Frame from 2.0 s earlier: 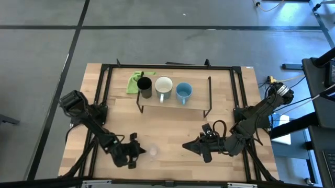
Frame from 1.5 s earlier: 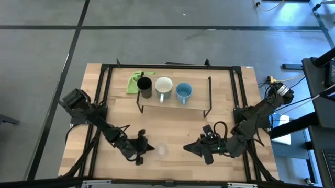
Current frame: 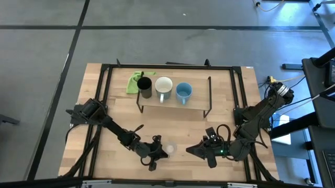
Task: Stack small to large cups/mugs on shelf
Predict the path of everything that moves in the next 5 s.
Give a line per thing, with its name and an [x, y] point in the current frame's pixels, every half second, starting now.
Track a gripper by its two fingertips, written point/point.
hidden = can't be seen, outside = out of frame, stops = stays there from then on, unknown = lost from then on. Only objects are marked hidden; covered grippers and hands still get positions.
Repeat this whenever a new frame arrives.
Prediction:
robot's left gripper: [169, 157]/[169, 157] [167, 158]/[167, 159] [167, 158]/[167, 160] [167, 158]/[167, 160] [158, 155]/[157, 157] [144, 149]/[143, 152] [138, 153]/[137, 155] stops
robot's right gripper: [186, 151]/[186, 150] [186, 151]/[186, 150] [187, 152]/[187, 152] [186, 157]/[188, 156] [181, 151]/[183, 147] [180, 148]/[184, 145] [173, 151]/[177, 148] [174, 150]/[178, 147] [171, 149]/[175, 146] [173, 147]/[176, 142] [171, 146]/[173, 142]

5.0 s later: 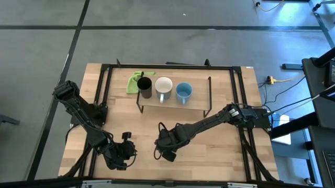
clear plastic cup: hidden hidden hidden hidden hidden hidden hidden hidden [193, 139] [198, 125] [197, 112]
robot's right gripper: [171, 146]/[173, 142] [170, 147]/[172, 143] [170, 147]/[172, 143] [173, 144]/[173, 144] [174, 144]/[174, 144] [182, 143]/[182, 143] [184, 143]/[184, 143] [186, 119]/[186, 119] [197, 132]/[197, 132] [204, 116]/[204, 116] [204, 102]/[204, 102]

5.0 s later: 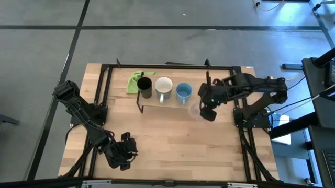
clear plastic cup: [197, 112] [206, 110] [207, 103] [207, 97] [203, 97] [201, 99] [203, 97] stops
robot's left gripper: [138, 152]/[138, 155] [139, 151]/[139, 153] [140, 150]/[140, 152] [142, 148]/[142, 150] stops
robot's right gripper: [203, 103]/[203, 103] [212, 101]/[212, 101] [211, 94]/[211, 94] [210, 91]/[210, 90] [208, 88]/[208, 88] [203, 89]/[203, 89] stops

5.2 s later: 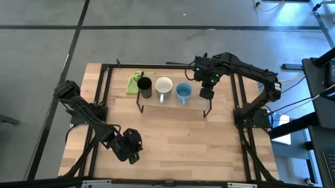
robot's left gripper: [142, 147]/[143, 149] [142, 147]/[143, 149] [142, 147]/[143, 149] [142, 147]/[143, 149] [142, 147]/[143, 149] [142, 147]/[143, 149] [150, 150]/[151, 152] [144, 168]/[143, 171] [110, 174]/[107, 177] [98, 165]/[95, 168] [115, 156]/[112, 158]
robot's right gripper: [204, 88]/[204, 87] [203, 88]/[203, 88] [203, 88]/[203, 88] [203, 89]/[203, 87] [203, 89]/[204, 87] [200, 80]/[201, 77] [222, 94]/[220, 91] [271, 111]/[266, 107] [273, 114]/[269, 111] [268, 112]/[265, 109] [241, 127]/[238, 125]

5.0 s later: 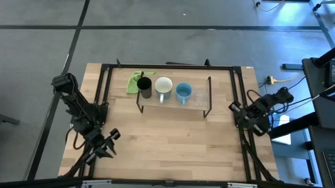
robot's left gripper: [115, 156]/[112, 158] [127, 140]/[125, 142] [100, 139]/[97, 142] [95, 112]/[93, 115] [117, 138]/[115, 140] [126, 126]/[125, 128] stops
robot's right gripper: [241, 127]/[238, 125] [230, 135]/[228, 133] [229, 130]/[227, 127] [229, 131]/[227, 128] [224, 132]/[222, 129] [216, 132]/[215, 130] stops

